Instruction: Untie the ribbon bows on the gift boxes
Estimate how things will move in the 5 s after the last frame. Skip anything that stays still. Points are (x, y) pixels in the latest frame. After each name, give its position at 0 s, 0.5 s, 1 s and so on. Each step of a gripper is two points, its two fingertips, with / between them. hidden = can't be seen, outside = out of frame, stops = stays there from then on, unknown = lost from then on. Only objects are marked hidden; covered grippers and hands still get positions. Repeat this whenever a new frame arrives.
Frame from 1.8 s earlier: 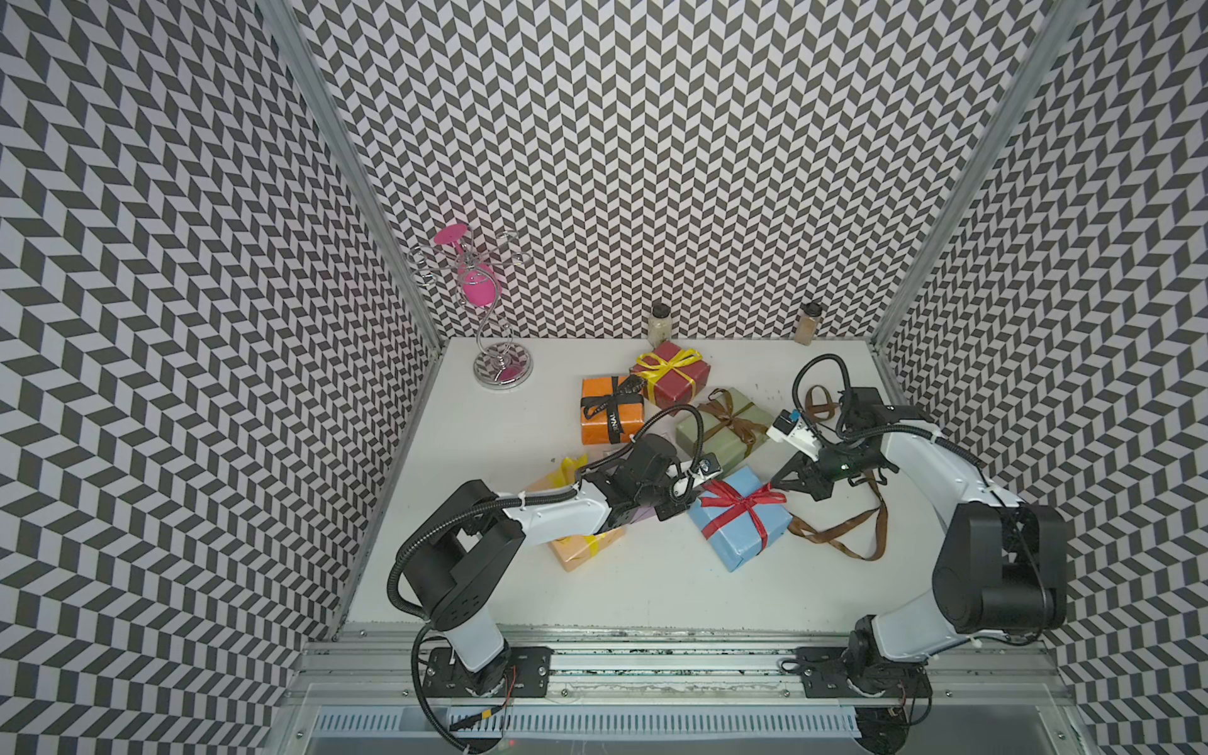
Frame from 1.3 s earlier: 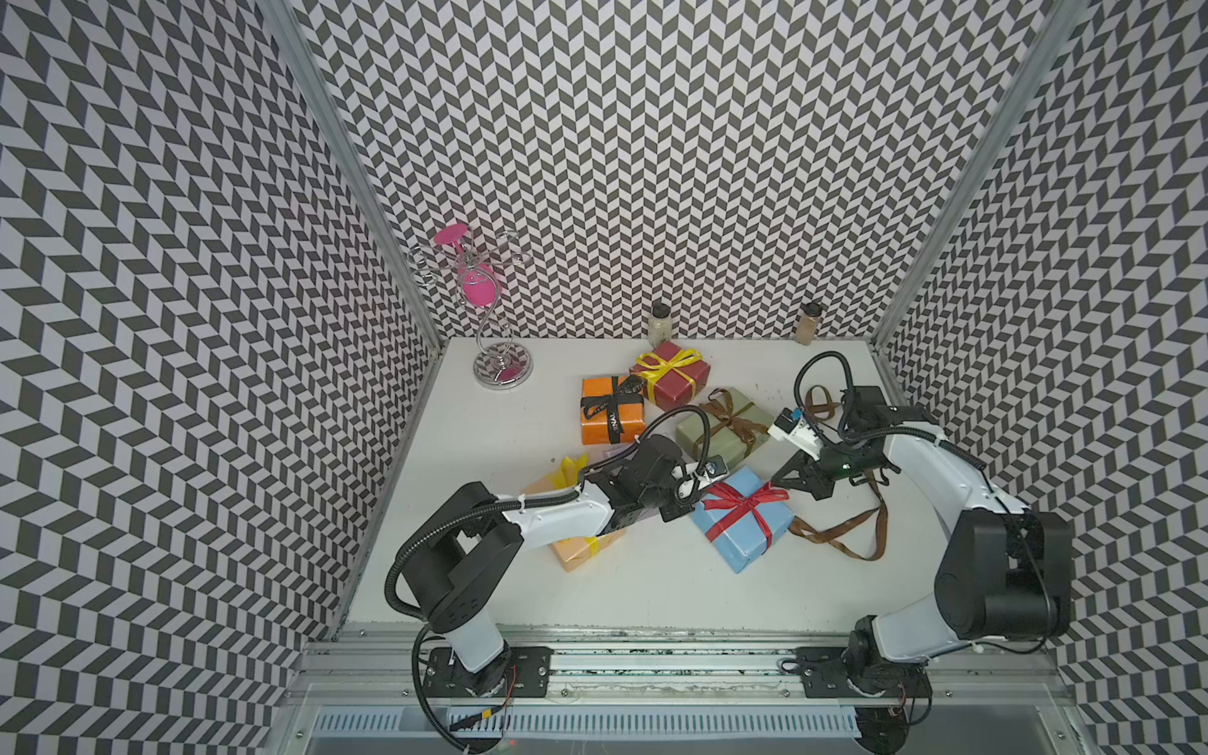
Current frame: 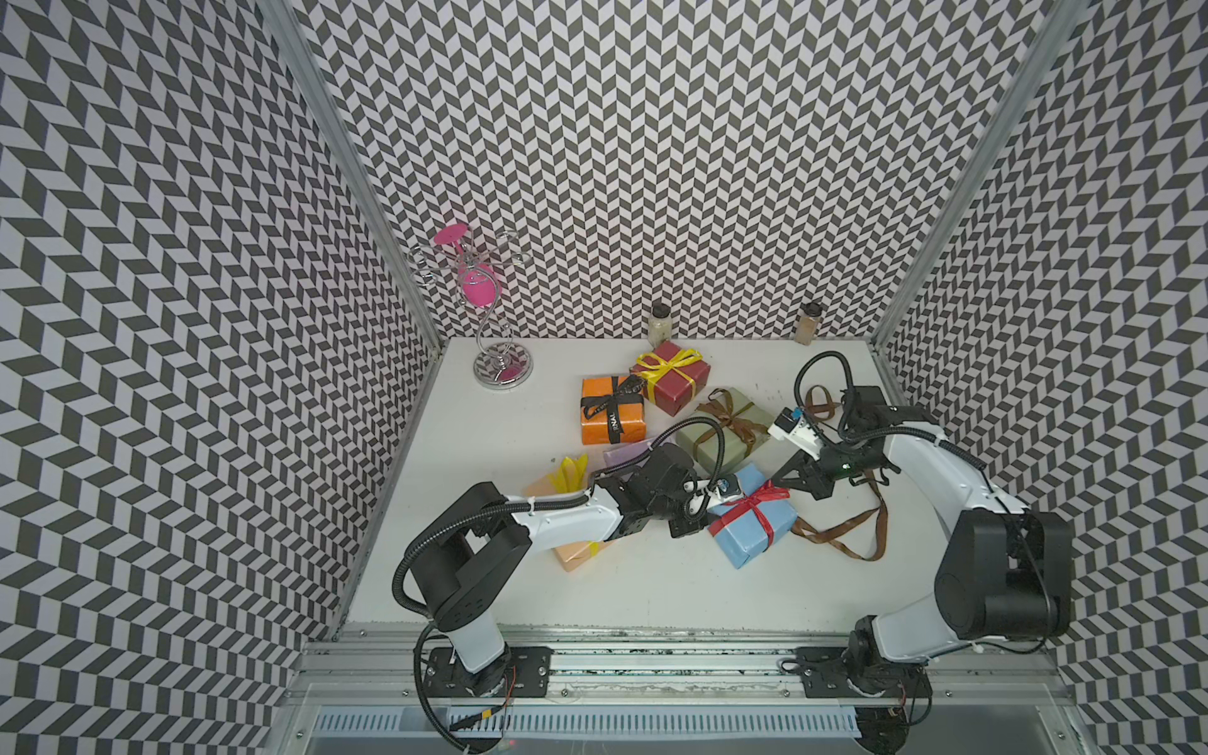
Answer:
red ribbon: (751, 504) (755, 503) (759, 502) (764, 495) (770, 486) (780, 477) (780, 481) (762, 493) stops
robot's left gripper: (714, 497)/(719, 518) (721, 481)/(729, 504) (720, 475)/(735, 513) (721, 468)/(737, 506) (721, 468)/(738, 505) (721, 467)/(737, 505) (721, 469)/(736, 507) (715, 467)/(728, 501) (718, 464)/(732, 494) stops
robot's right gripper: (774, 482)/(774, 481) (774, 482)/(774, 481) (774, 482)/(775, 481) (781, 463)/(782, 462) (821, 418)/(822, 417) (854, 397)/(856, 396) (832, 415)/(858, 401) (767, 481)/(777, 467) (761, 497)/(769, 485) (759, 509)/(766, 497) (759, 508)/(770, 488)

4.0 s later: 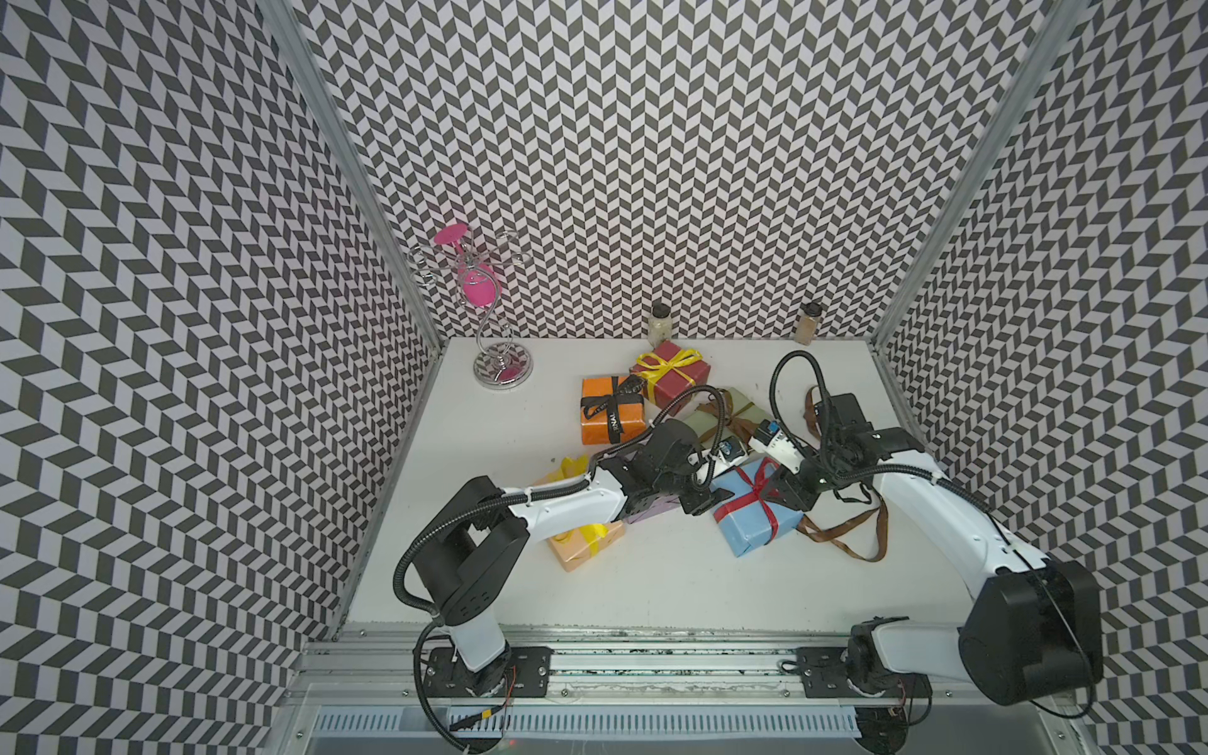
robot's right gripper: (761, 497)/(769, 485) (759, 509)/(766, 497) (759, 508)/(770, 488) (766, 521)/(774, 502) (757, 505)/(758, 502) (776, 538)/(776, 537) (799, 493)/(799, 491) (781, 506)/(791, 485) (774, 516)/(781, 502) (784, 498)/(785, 496) (818, 488)/(821, 485)

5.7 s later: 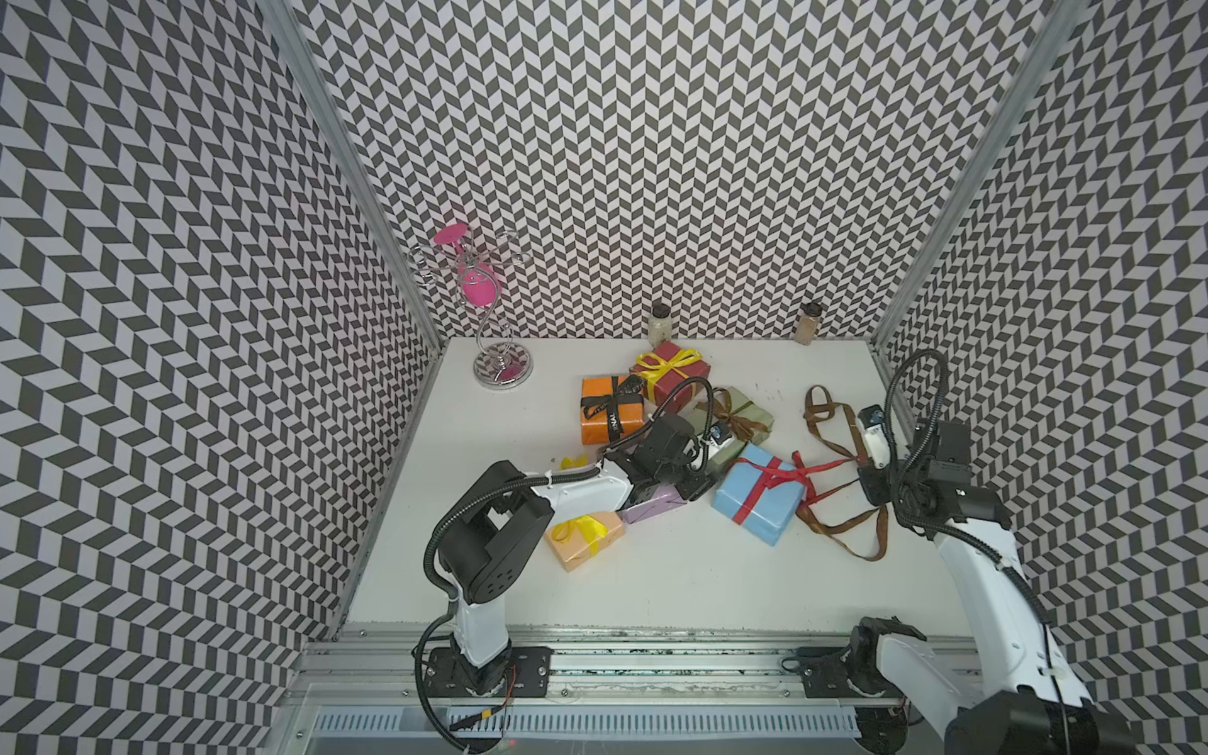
light blue gift box: (761, 493) (793, 489) (793, 489) (789, 489) (767, 494) (764, 495) (764, 495) (763, 492) (760, 487) stops
red ribbon: (787, 479) (812, 481) (813, 481) (808, 483) (792, 485) (789, 486) (788, 486) (787, 484) (781, 480) stops
robot's left gripper: (702, 450)/(720, 476) (701, 449)/(719, 475) (702, 450)/(720, 477) (703, 451)/(721, 479) (702, 450)/(720, 477) (711, 449)/(730, 475) (712, 446)/(732, 471) (711, 444)/(732, 468) (710, 443)/(731, 468) (713, 430)/(736, 454) (713, 431)/(735, 455)
robot's right gripper: (867, 464)/(869, 464) (863, 486)/(892, 478) (830, 453)/(853, 435) (808, 490)/(823, 475) (792, 480)/(806, 465) (769, 500)/(779, 486) (772, 493)/(786, 476) (776, 510)/(787, 495) (770, 487)/(779, 476) (763, 486)/(771, 476) (761, 485)/(761, 484)

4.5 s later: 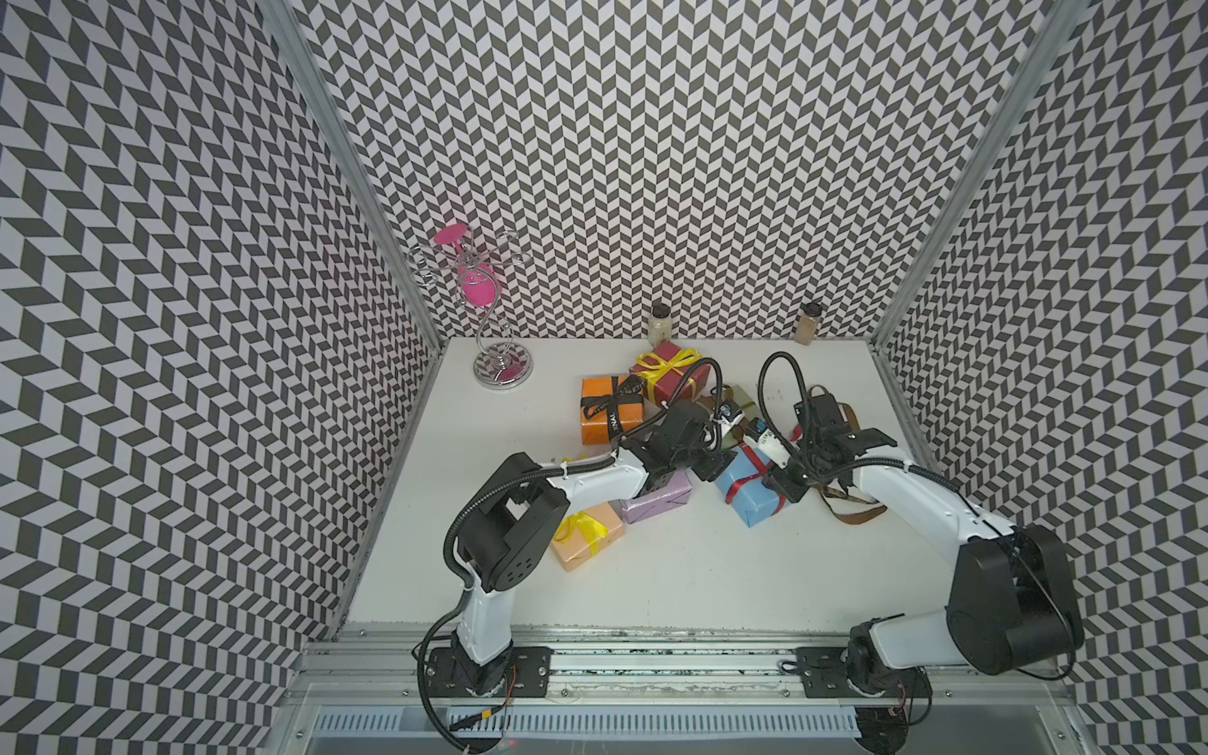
light blue gift box: (757, 481) (757, 481) (759, 495) (755, 506) (758, 503) (759, 504) (764, 501) stops
red ribbon: (774, 474) (774, 474) (783, 485) (780, 489) (776, 472) (777, 452) (796, 428) (810, 405) (844, 383) (889, 364) (889, 391)
robot's left gripper: (713, 430)/(736, 454) (713, 431)/(735, 455) (714, 432)/(736, 455) (713, 434)/(734, 458) (710, 436)/(732, 460) (708, 424)/(730, 449) (721, 457)/(738, 489) stops
robot's right gripper: (763, 486)/(771, 476) (761, 485)/(761, 484) (761, 488)/(761, 486) (771, 452)/(772, 450) (784, 410)/(785, 409) (804, 377)/(805, 375) (821, 337)/(823, 335) (849, 301)/(851, 299) (917, 253)/(920, 250) (1008, 222)/(1013, 220) (1002, 234)/(1006, 233)

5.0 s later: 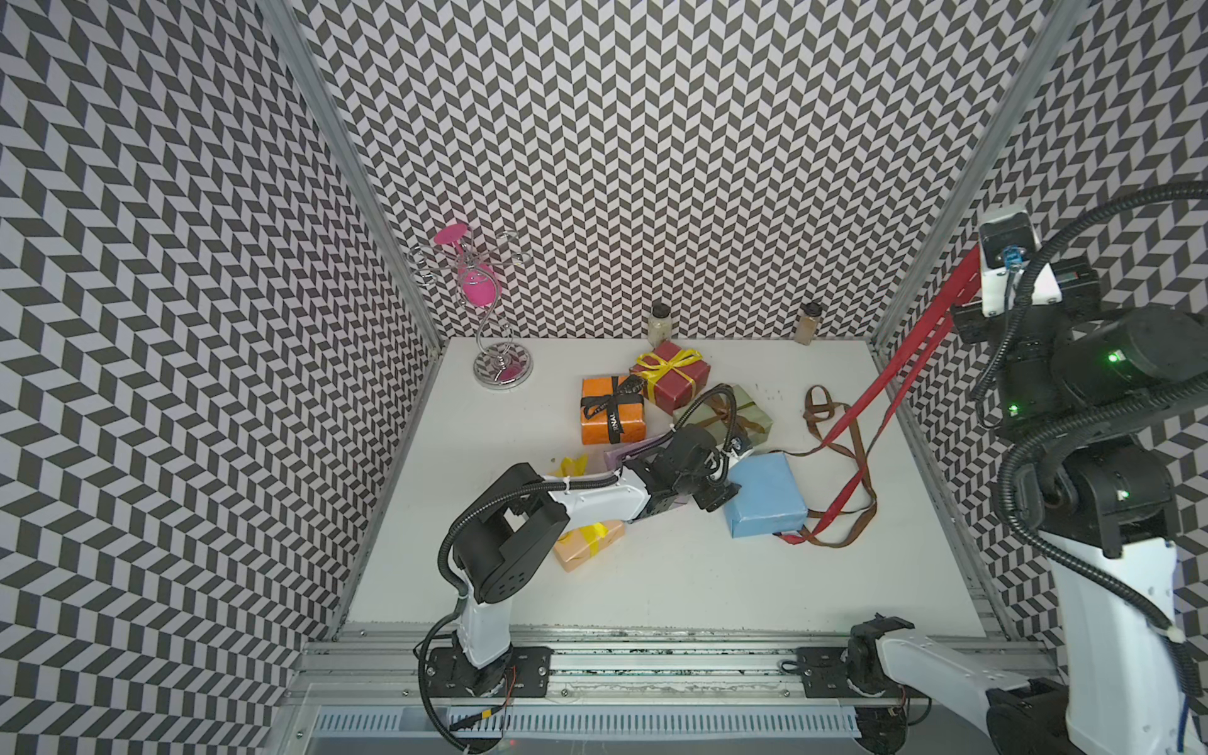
red ribbon: (889, 391) (1000, 381) (919, 508) (876, 472) (863, 478) (849, 483) stops
robot's left gripper: (717, 454)/(737, 485) (714, 452)/(734, 482) (698, 424)/(720, 453) (660, 377)/(686, 404) (661, 389)/(687, 415) (671, 389)/(695, 411) (670, 387)/(694, 407) (669, 386)/(693, 405) (670, 386)/(693, 404) (673, 387)/(696, 406) (681, 389)/(703, 410)
robot's right gripper: (1002, 234)/(1006, 233) outside (999, 242)/(1003, 241) (909, 281)/(912, 281) (854, 359)/(861, 358) (811, 393)/(831, 381) (760, 419)/(770, 408) (750, 425)/(758, 413) (752, 432)/(759, 423) stops

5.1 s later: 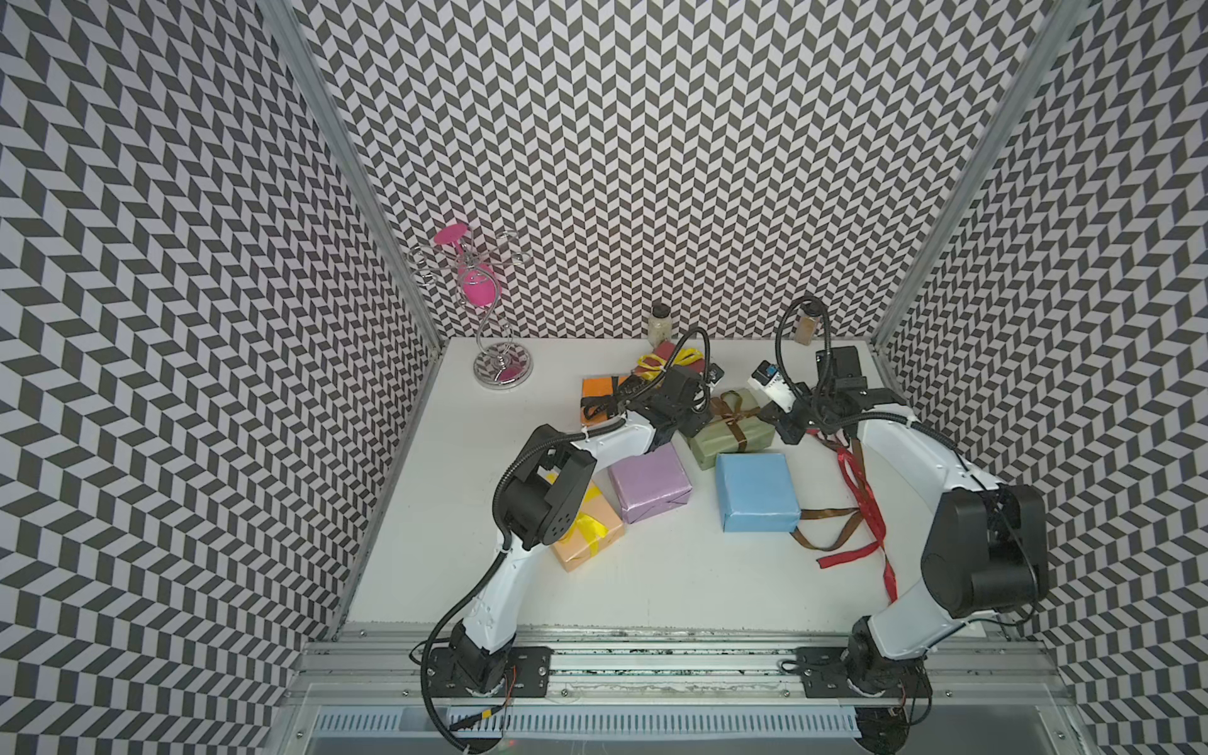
robot's right gripper: (759, 416)/(760, 415) (808, 385)/(809, 383) (849, 363)/(851, 361) (832, 371)/(843, 364) (748, 427)/(758, 411) (743, 422)/(750, 410) (739, 427)/(745, 412) (736, 422)/(738, 417) (777, 395)/(778, 394) (808, 395)/(822, 388) (765, 409)/(776, 397)

